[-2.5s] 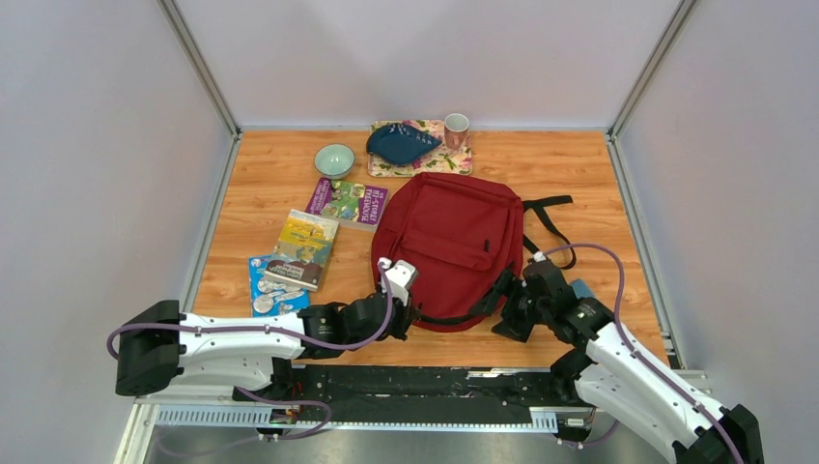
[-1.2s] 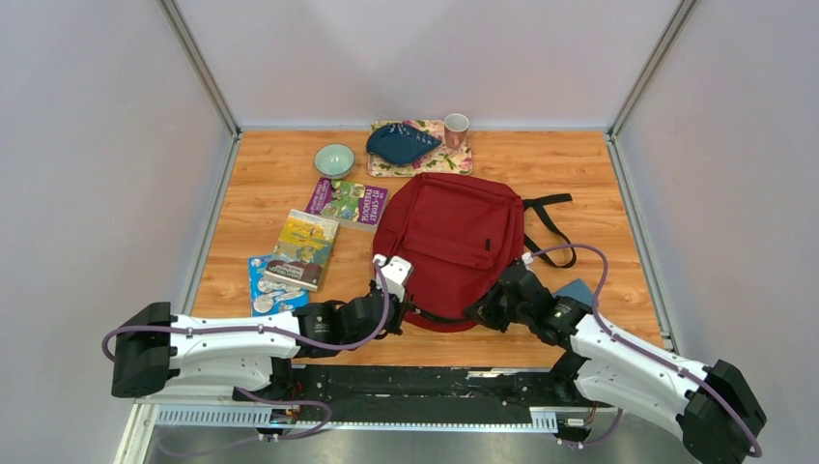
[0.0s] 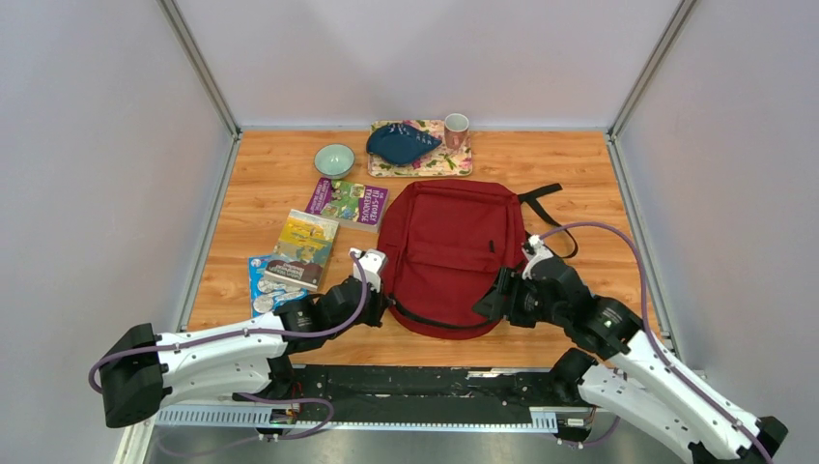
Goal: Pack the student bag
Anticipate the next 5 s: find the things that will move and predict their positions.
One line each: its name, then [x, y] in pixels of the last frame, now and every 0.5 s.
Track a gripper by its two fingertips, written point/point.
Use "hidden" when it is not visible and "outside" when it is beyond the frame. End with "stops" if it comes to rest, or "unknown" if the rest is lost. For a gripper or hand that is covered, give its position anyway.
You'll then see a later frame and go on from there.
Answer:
robot's left gripper: [389, 299]/[389, 299] [386, 296]/[386, 296] [386, 291]/[386, 291] [386, 288]/[386, 288] [387, 287]/[387, 287] [377, 275]/[377, 275] [378, 253]/[378, 253] [380, 248]/[380, 248] [347, 231]/[375, 231] [281, 232]/[310, 223] [261, 249]/[284, 232]
robot's right gripper: [473, 309]/[495, 313] [433, 315]/[454, 302] [403, 317]/[423, 300] [395, 318]/[414, 301] [407, 312]/[407, 311] [409, 323]/[409, 323] [409, 327]/[409, 327] [406, 327]/[406, 327] [403, 318]/[424, 302] [410, 283]/[434, 276] [334, 262]/[356, 266]

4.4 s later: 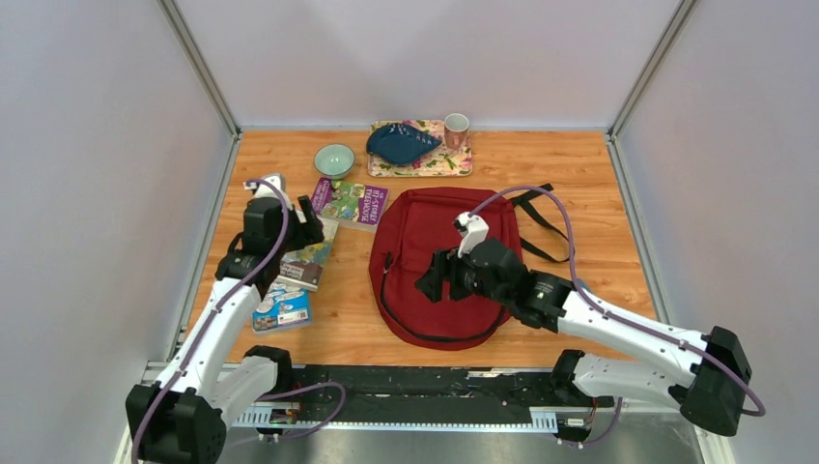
yellow paperback book: [302, 250] [302, 250] [302, 250] [303, 250] [307, 250] [310, 250] [311, 251] [312, 254] [312, 260] [317, 259] [318, 241]
robot's left gripper: [290, 231]/[320, 223] [259, 247]/[282, 230] [269, 259]/[290, 242] [271, 261]/[288, 248] [281, 262]/[286, 258] [284, 262]/[288, 259] [284, 261]/[287, 259] [285, 266]/[287, 264] [283, 290]/[301, 275] [300, 281]/[301, 281] [307, 275]/[308, 274]
robot's right gripper: [416, 285]/[440, 277] [342, 260]/[364, 263] [317, 270]/[338, 281] [316, 268]/[337, 281] [314, 266]/[332, 279] [317, 271]/[336, 286] [319, 277]/[331, 287] [330, 288]/[331, 288] [335, 287]/[336, 287] [339, 289]/[339, 289] [340, 260]/[356, 263]

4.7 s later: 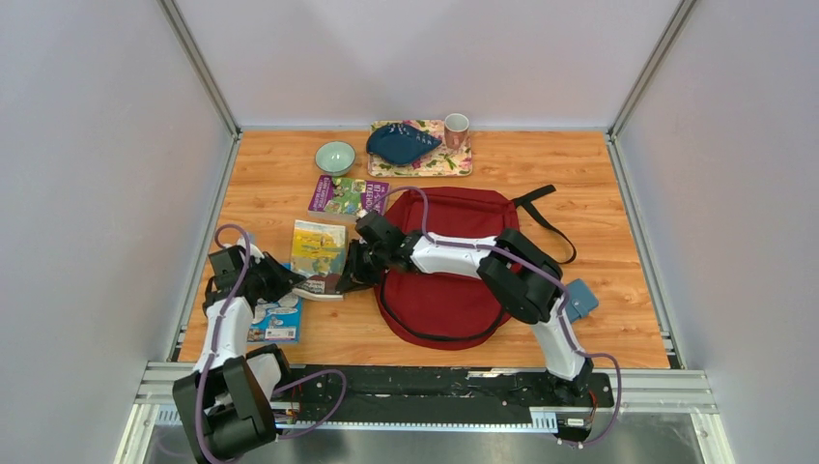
yellow paperback book: [319, 259] [317, 226] [321, 199] [355, 200] [379, 201] [388, 203] [397, 212] [402, 225] [404, 216] [402, 208] [397, 209]
robot's left gripper: [302, 281]/[303, 280] [307, 255]/[308, 253] [310, 223]/[310, 222] [355, 221]/[355, 219] [366, 224]/[366, 222] [371, 223]/[370, 222] [374, 232]/[380, 227] [382, 225]/[385, 220] [384, 223]/[380, 219] [390, 220]/[383, 210] [389, 212]/[379, 203]
robot's right gripper: [338, 287]/[343, 288] [382, 242]/[400, 247] [416, 257]/[431, 265] [403, 254]/[417, 263] [400, 225]/[414, 234] [399, 222]/[401, 223] [415, 233]/[416, 234] [418, 244]/[419, 244] [413, 229]/[413, 230] stops

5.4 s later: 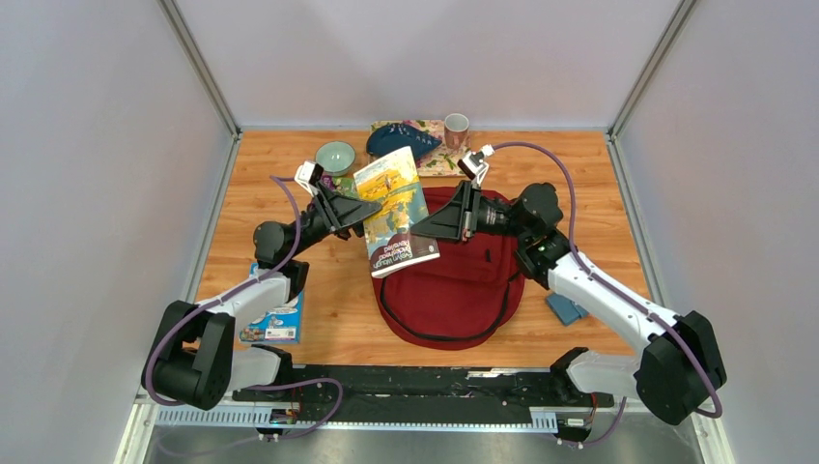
yellow paperback book: [395, 211] [394, 213] [388, 210] [383, 204] [383, 204] [385, 204] [418, 203] [517, 205] [552, 219] [555, 226] [557, 227]
robot's left gripper: [388, 210]/[381, 204] [383, 206]/[380, 204] [367, 198]/[366, 198] [371, 203]/[371, 201] [371, 201]/[370, 200] [376, 203]/[375, 201] [388, 221]/[385, 216] [410, 260]/[427, 271] [439, 312]/[447, 337] [443, 321]/[449, 344] [445, 324]/[450, 340]
robot's right gripper: [411, 227]/[411, 229] [413, 222]/[416, 224] [443, 252]/[455, 259] [419, 244]/[426, 251] [405, 228]/[411, 236] [397, 227]/[399, 233] [411, 229]/[413, 231] [514, 234]/[520, 237] [542, 252]/[549, 256] stops

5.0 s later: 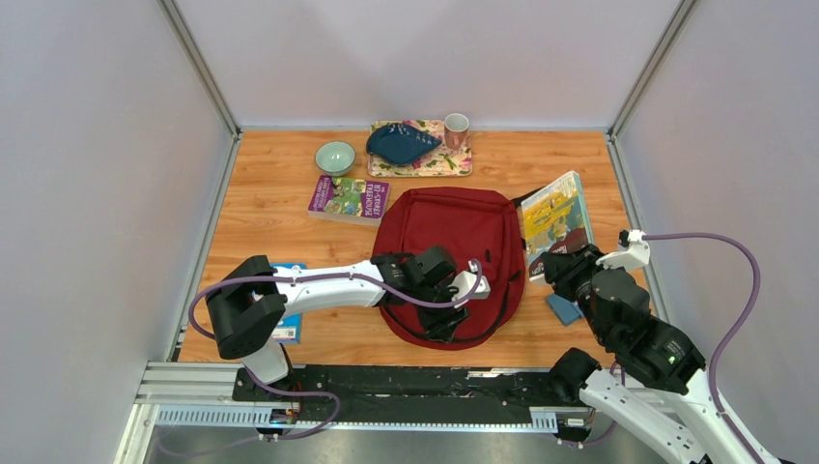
red backpack: [447, 267] [447, 267] [457, 264] [468, 260] [468, 257] [470, 252] [471, 247] stops
yellow paperback book: [557, 227] [558, 229] [566, 229] [564, 249] [542, 280] [501, 280] [491, 257] [481, 245] [472, 237] [463, 231] [463, 237]
robot's left gripper: [445, 324]/[450, 340] [448, 331]/[448, 331] [473, 302]/[473, 302] [477, 250]/[477, 250] [492, 201]/[492, 201] [492, 206]/[492, 206] [493, 209]/[493, 209] [495, 208]/[495, 208] [496, 209]/[496, 209] [495, 214]/[495, 214] [491, 220]/[491, 220]
robot's right gripper: [545, 255]/[552, 258] [546, 257]/[552, 260] [553, 257]/[560, 260] [573, 265]/[581, 269] [536, 307]/[542, 312] [489, 292]/[493, 297] [481, 268]/[482, 273] [482, 258]/[482, 264] [464, 246]/[464, 251] [457, 238]/[457, 243] [463, 239]/[471, 263]

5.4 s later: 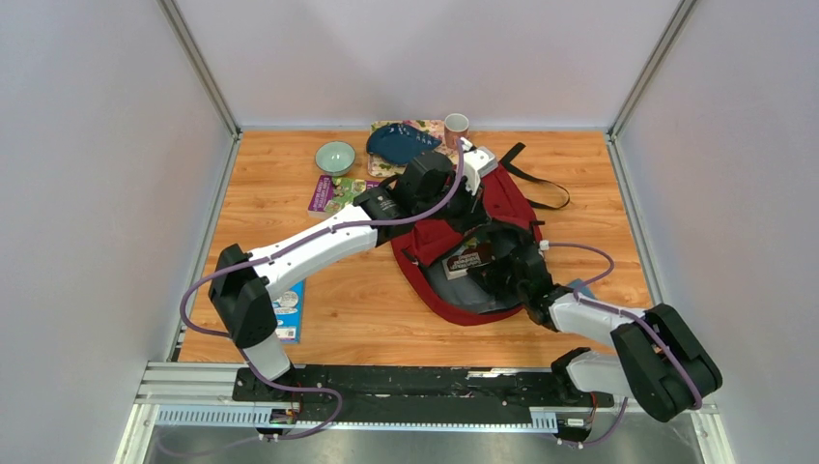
yellow paperback book: [462, 241] hidden [467, 222] hidden hidden hidden hidden hidden hidden hidden hidden
purple and green book: [348, 199] [348, 199] [348, 199] [348, 199] [348, 199] [348, 199] [348, 199] [347, 201] [345, 207] [332, 228] [330, 232]
robot's left gripper: [491, 220]/[491, 220] [489, 224]/[489, 224] [484, 232]/[484, 232] [459, 240]/[476, 257] [363, 204]/[389, 211] [297, 205]/[321, 196] [294, 211]/[315, 201] [303, 201]/[322, 193] [313, 207]/[320, 203] [309, 225]/[317, 220] [287, 244]/[304, 232]
robot's right gripper: [469, 269]/[469, 269] [461, 250]/[461, 250] [505, 258]/[509, 269] [550, 248]/[562, 262] [474, 230]/[494, 239] [411, 202]/[431, 208] [371, 196]/[392, 200] [371, 197]/[393, 200] [376, 207]/[386, 209] [366, 232]/[370, 232] [358, 241]/[373, 242]

